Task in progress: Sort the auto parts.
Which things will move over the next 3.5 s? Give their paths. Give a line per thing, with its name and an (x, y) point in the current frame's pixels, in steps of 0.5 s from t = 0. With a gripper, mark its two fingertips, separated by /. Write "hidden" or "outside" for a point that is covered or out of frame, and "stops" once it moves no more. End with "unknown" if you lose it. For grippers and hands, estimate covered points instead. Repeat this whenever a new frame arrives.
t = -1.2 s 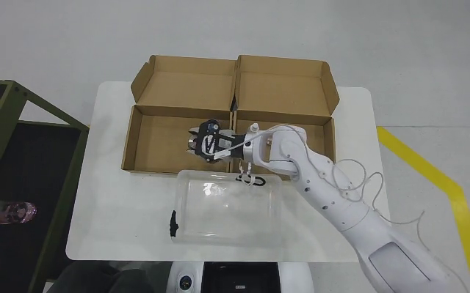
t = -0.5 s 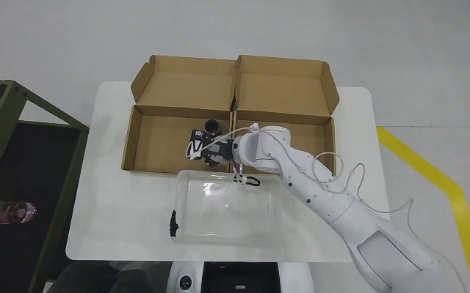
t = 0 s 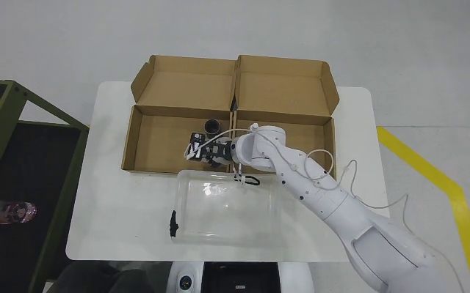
robot's right gripper: (200, 158)/(202, 147) (201, 163)/(204, 146) (194, 157)/(197, 136) (189, 151)/(194, 127) (205, 161)/(213, 130) (234, 170)/(249, 132) (273, 167)/(295, 136) (311, 167)/(344, 138)

